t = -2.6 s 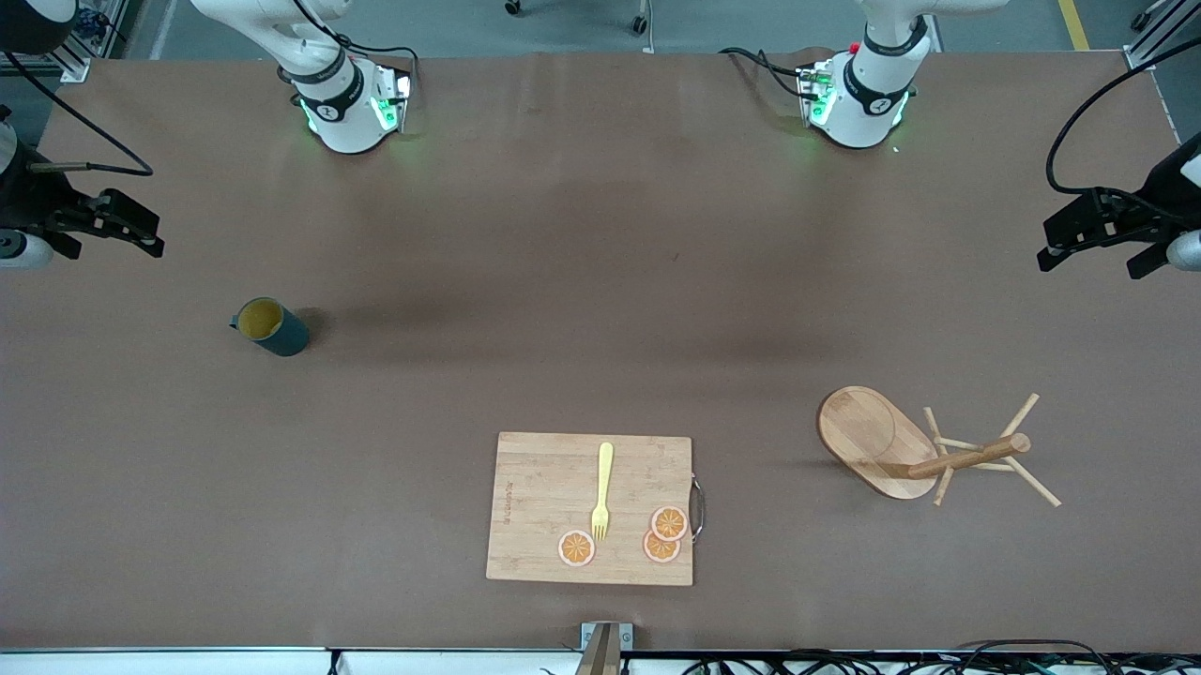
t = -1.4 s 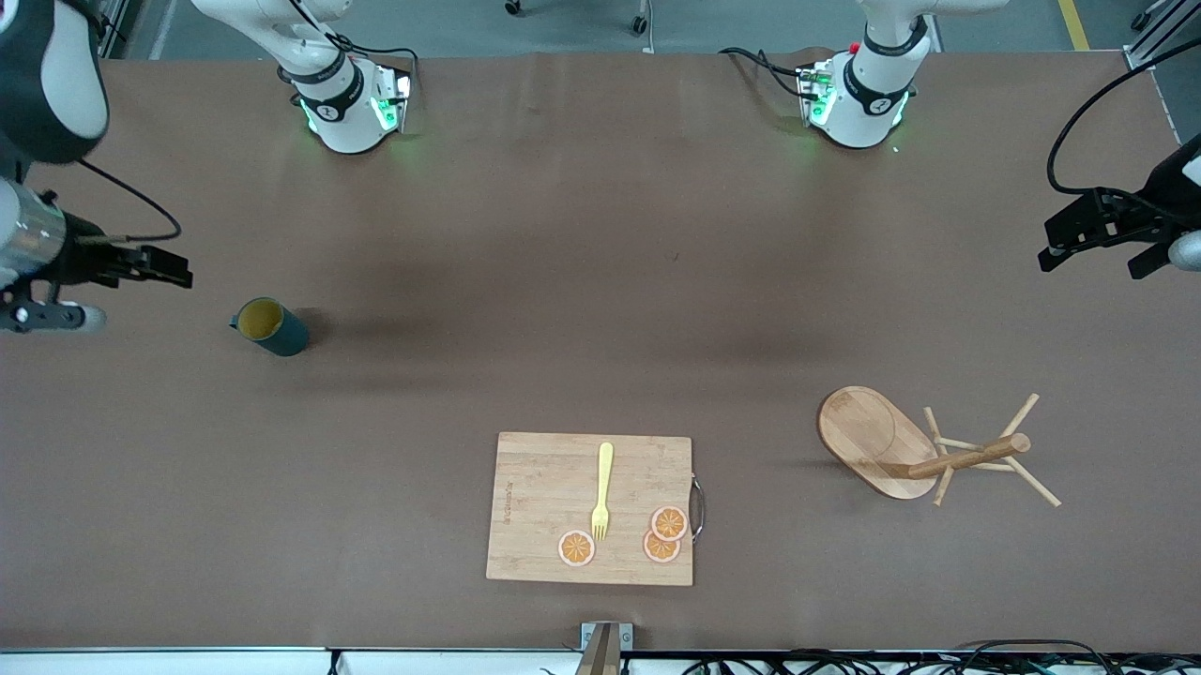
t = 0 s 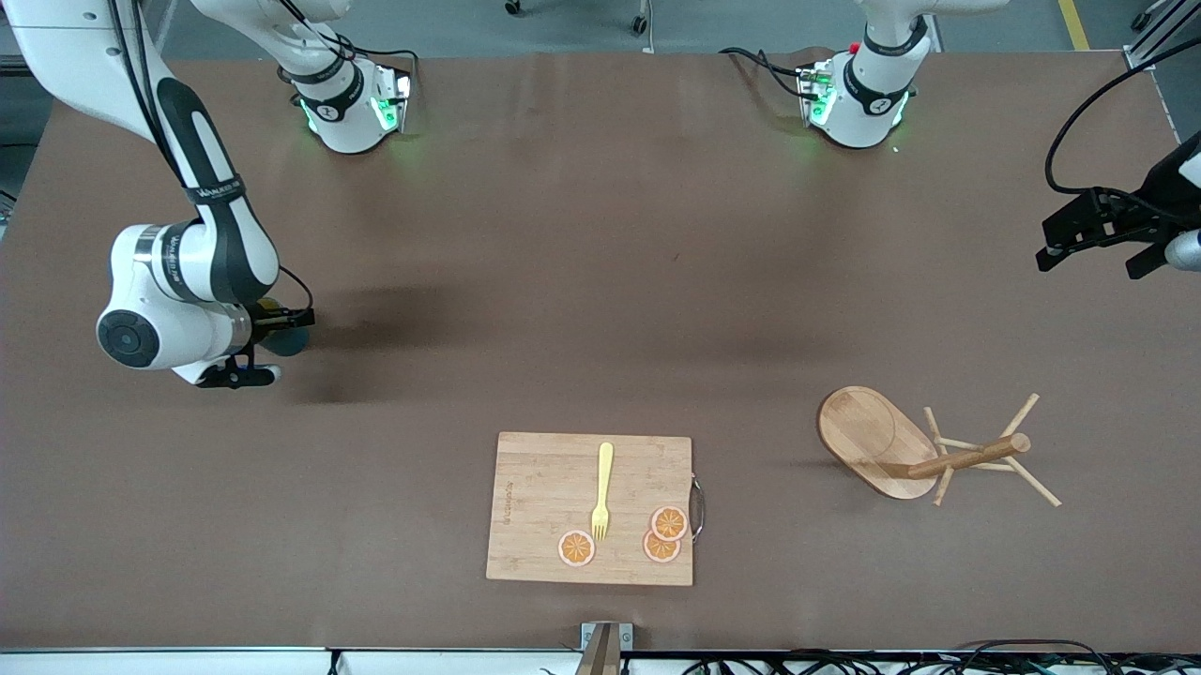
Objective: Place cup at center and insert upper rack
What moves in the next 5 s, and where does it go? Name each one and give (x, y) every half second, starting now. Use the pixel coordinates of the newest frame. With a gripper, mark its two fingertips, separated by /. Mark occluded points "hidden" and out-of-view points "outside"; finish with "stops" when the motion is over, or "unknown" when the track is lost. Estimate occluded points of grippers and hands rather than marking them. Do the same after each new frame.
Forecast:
robot's left gripper: (1042, 266)/(1124, 273) (1042, 266)/(1124, 273) (1042, 266)/(1124, 273) (1042, 266)/(1125, 273) (1042, 266)/(1125, 273) (1046, 266)/(1128, 273) (1043, 268)/(1125, 274) (1003, 265)/(1084, 273) (939, 257)/(1018, 264) (885, 245)/(963, 251) (840, 232)/(917, 235)
robot's right gripper: (258, 316)/(306, 314) (275, 318)/(304, 317) (283, 317)/(285, 317) (283, 330)/(285, 329) (441, 301)/(443, 301) (562, 276)/(565, 276) (637, 266)/(639, 266) (666, 263)/(668, 263) (670, 268)/(673, 268) (668, 274)/(686, 274) (617, 272)/(676, 274)

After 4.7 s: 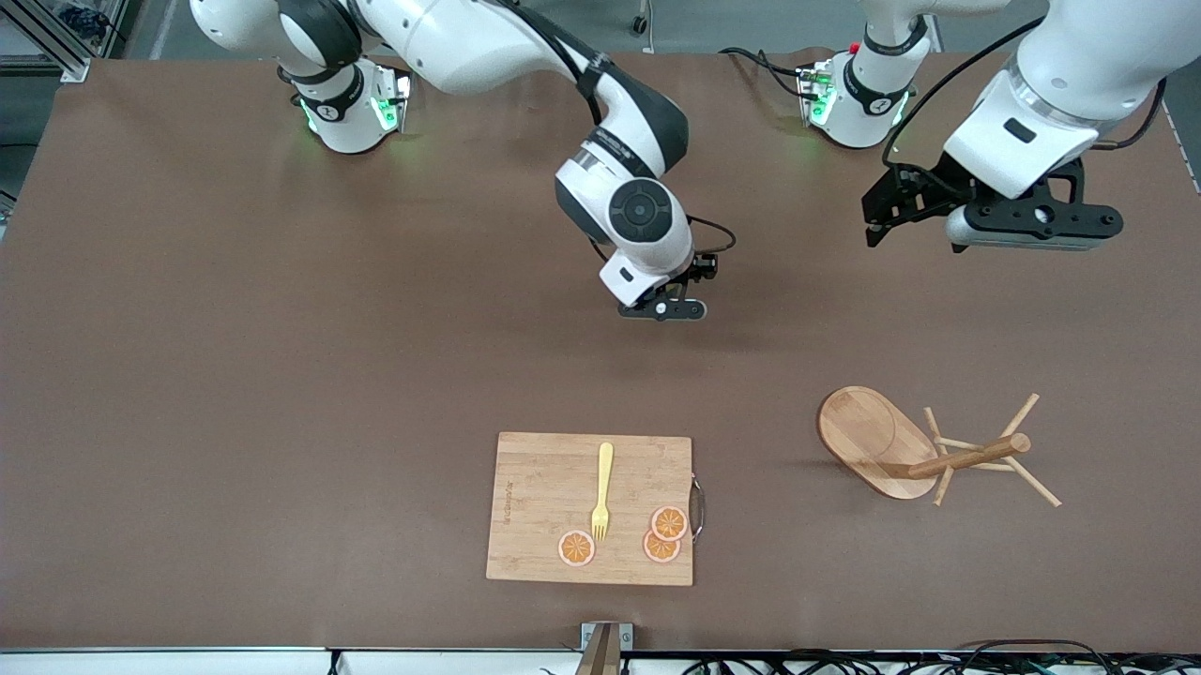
robot's left gripper: (870, 241)/(948, 246) (809, 219)/(886, 223) (696, 172)/(772, 178) (596, 164)/(665, 164) (560, 178)/(618, 167) (551, 201)/(601, 185) (571, 222)/(618, 210) (582, 248)/(628, 238) (587, 271)/(630, 261) (590, 278)/(624, 272) (594, 286)/(629, 279)
robot's right gripper: (659, 275)/(695, 275) (526, 285)/(589, 296) (311, 337)/(381, 347) (144, 357)/(218, 362) (70, 346)/(145, 344) (99, 307)/(170, 303) (95, 287)/(167, 283) (74, 293)/(146, 292) (79, 283)/(149, 282) (46, 262)/(113, 268) (54, 240)/(120, 246)

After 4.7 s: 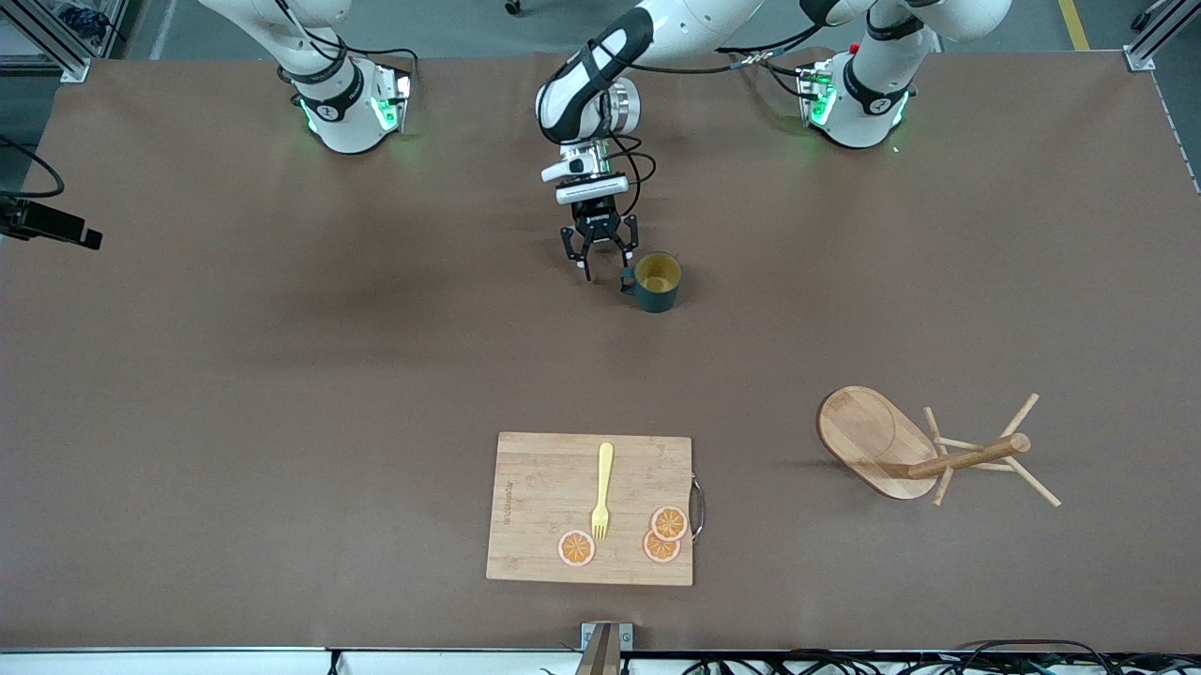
dark teal cup: (655, 281) (654, 281) (652, 281) (646, 283) (639, 286) (619, 290) (632, 300) (670, 320) (713, 346) (760, 359) (840, 393)
robot's left gripper: (591, 279)/(626, 273) (593, 288)/(628, 282) (591, 293)/(623, 287) (604, 299)/(621, 295) (611, 302)/(614, 302) (588, 311)/(590, 310) (583, 316)/(586, 315) (610, 335)/(613, 333) (659, 366)/(660, 363) (736, 407)/(736, 404) (834, 448)/(833, 444)
robot's right gripper: (33, 234)/(98, 243) (111, 272)/(181, 270) (78, 271)/(151, 271) (54, 272)/(126, 275) (58, 278)/(130, 280) (56, 258)/(129, 260) (24, 245)/(107, 249) (9, 250)/(91, 255) (49, 287)/(129, 289) (49, 274)/(128, 277) (33, 270)/(114, 273)

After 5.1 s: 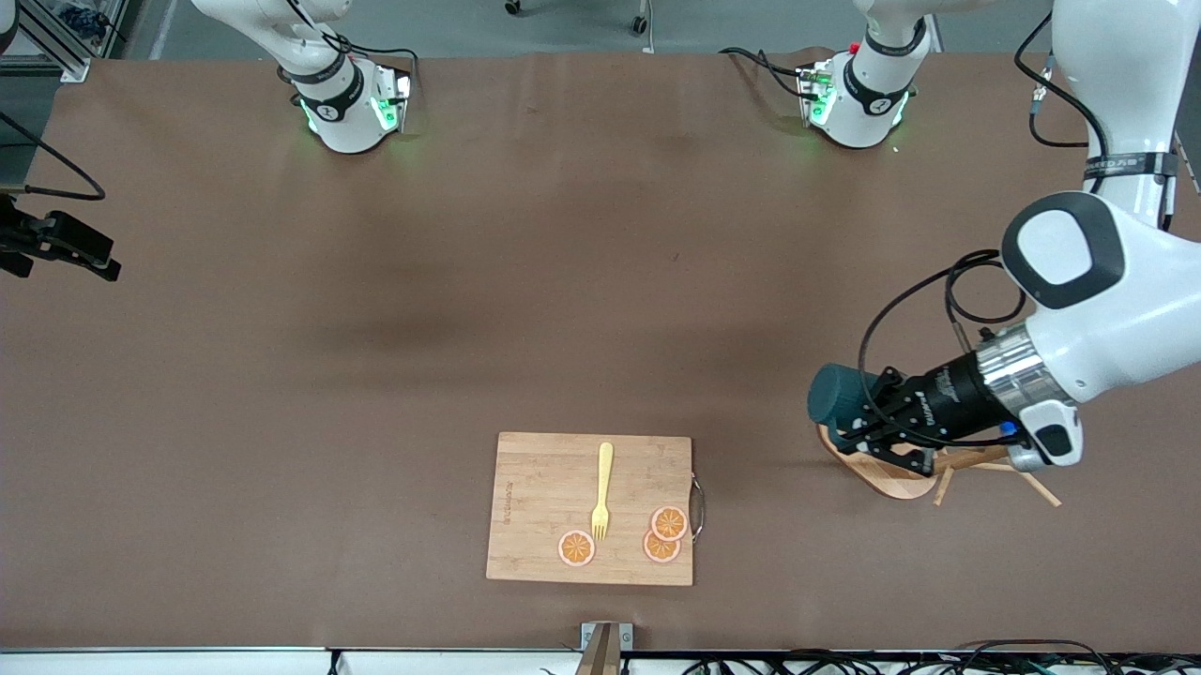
dark teal cup: (850, 398) (883, 411) (896, 418) (908, 425) (923, 432) (934, 445) stops
robot's left gripper: (843, 451)/(842, 447) (880, 464)/(879, 460) (890, 470)/(889, 467) (907, 475)/(906, 472) (924, 480)/(923, 476) (936, 488)/(933, 479) (983, 510)/(962, 455) (1033, 468)/(1010, 405) (1011, 362)/(1038, 322) (1032, 326)/(1109, 331) (1077, 280)/(1163, 295)
robot's right gripper: (31, 270)/(112, 273) (18, 268)/(99, 274) (25, 277)/(108, 281) (28, 277)/(112, 280) (24, 275)/(107, 279) (35, 258)/(116, 261) (41, 244)/(121, 247) stops

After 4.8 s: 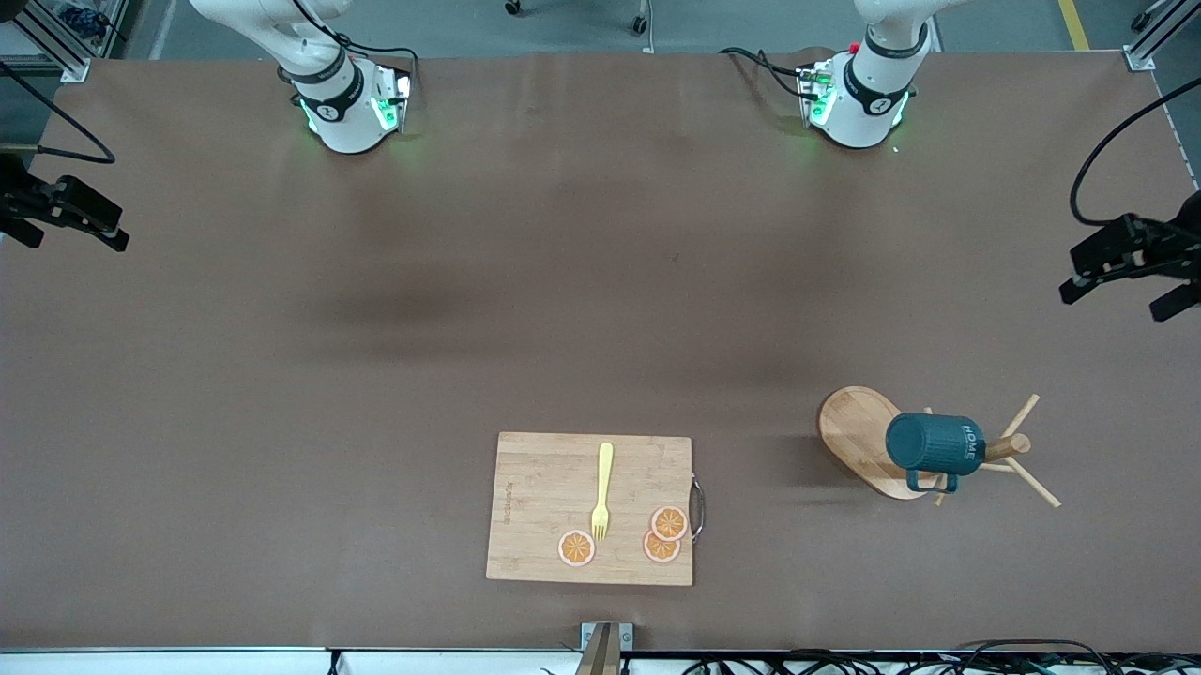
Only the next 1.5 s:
robot's left gripper: (1066, 297)/(1150, 313) (1060, 262)/(1140, 270) (1053, 250)/(1133, 258) (1058, 240)/(1141, 248)

